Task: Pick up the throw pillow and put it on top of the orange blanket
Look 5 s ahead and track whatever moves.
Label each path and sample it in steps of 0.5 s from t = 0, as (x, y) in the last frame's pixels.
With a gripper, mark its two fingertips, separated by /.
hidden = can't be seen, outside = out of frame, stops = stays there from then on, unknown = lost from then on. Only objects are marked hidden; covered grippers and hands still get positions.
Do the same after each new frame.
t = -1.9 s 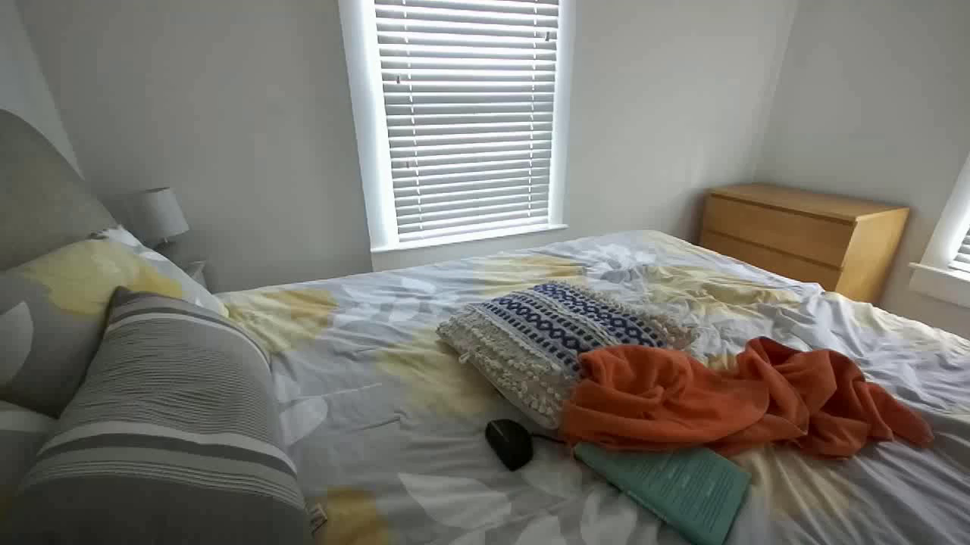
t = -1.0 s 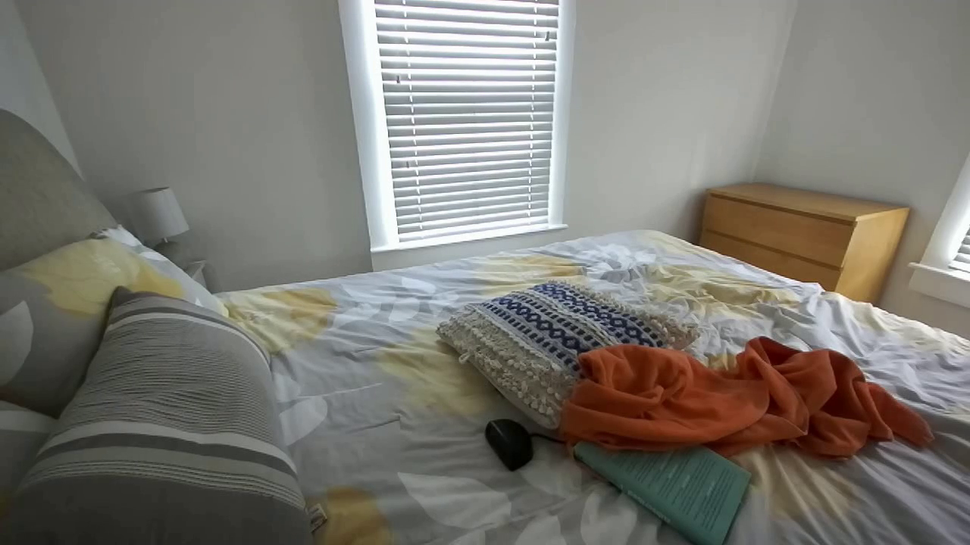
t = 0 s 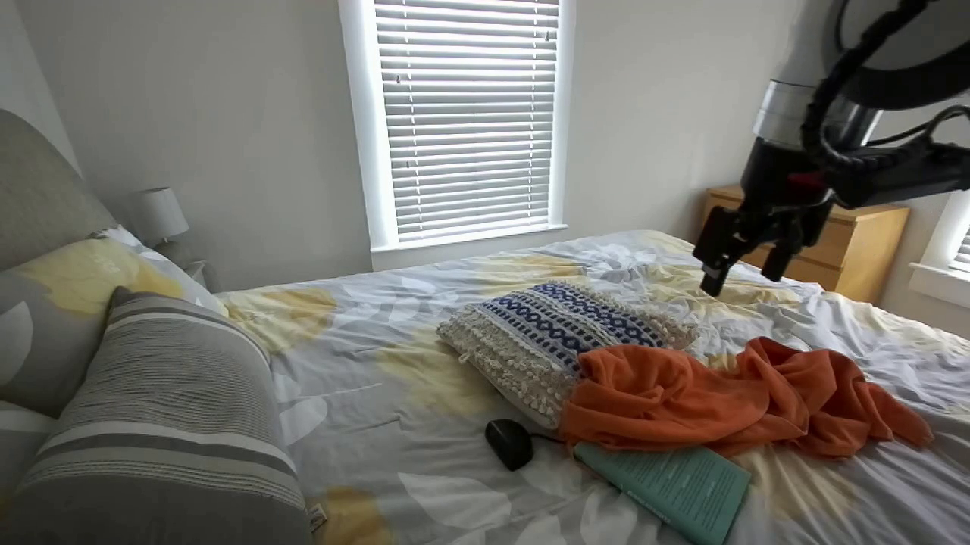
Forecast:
gripper: (766, 278)/(711, 292) (676, 288)/(628, 302) (630, 315)/(586, 327) (626, 314)/(582, 325) (624, 315)/(583, 332) (585, 328)/(556, 360) (550, 340)/(524, 372) (541, 360)/(517, 392) (540, 372)/(517, 403) (545, 383)/(532, 403) (547, 388)/(543, 394)

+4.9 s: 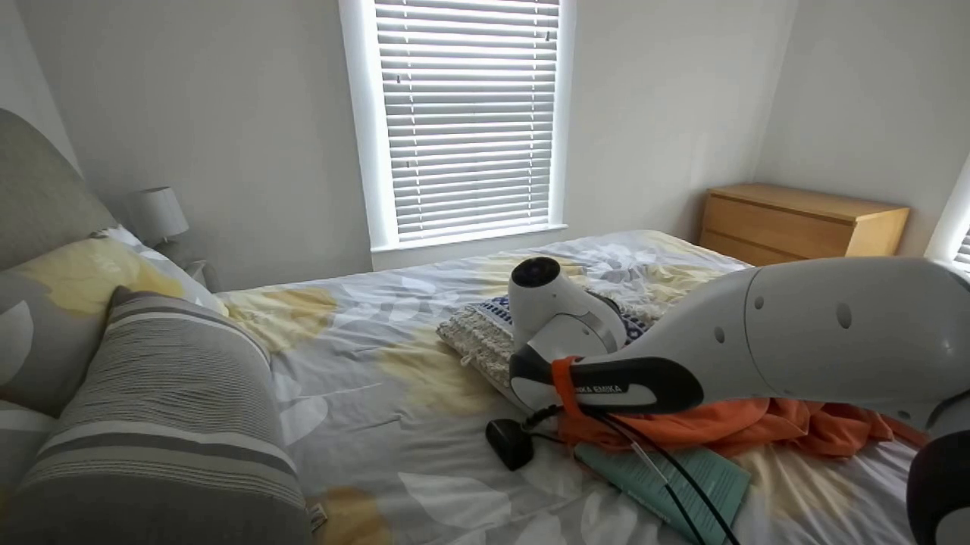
blue and cream patterned throw pillow: (564, 348) (564, 338) (588, 311) (614, 283) (647, 260) (695, 255) (727, 250) (756, 246) (798, 246) (842, 248) (887, 250)
gripper: (546, 390)/(541, 397) (550, 364)/(546, 368) (583, 264)/(577, 267) (658, 203)/(652, 205) (731, 190)/(724, 192) (789, 184)/(781, 185) (786, 187)/(778, 188) (849, 180)/(840, 180) (965, 163)/(955, 163) outside outside

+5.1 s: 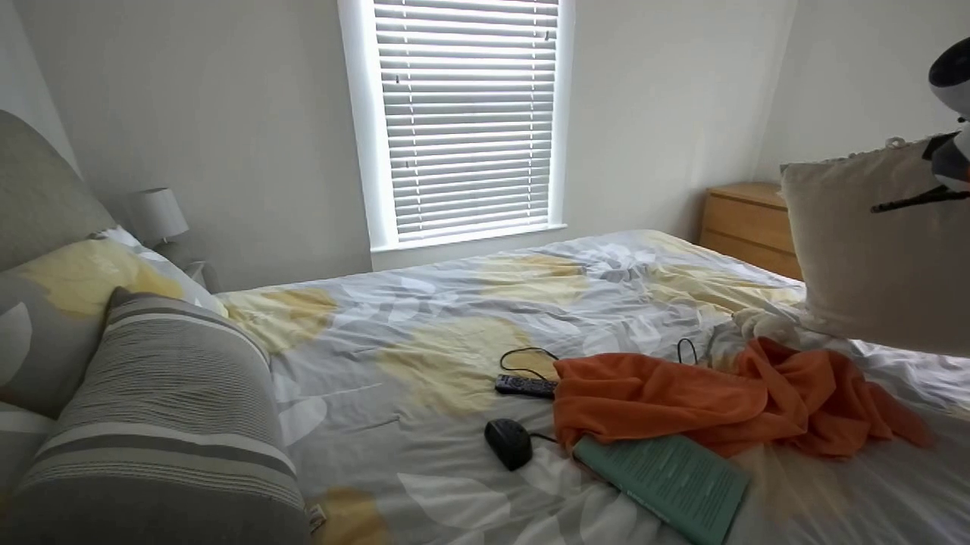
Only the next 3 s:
blue and cream patterned throw pillow: (893, 250) (882, 272) (866, 294) (841, 317) (816, 340) (811, 351) (811, 353)
gripper: outside outside (946, 197)/(922, 195) (910, 191)/(854, 189) (880, 164)/(820, 163) (834, 155)/(778, 149) (804, 154)/(752, 145)

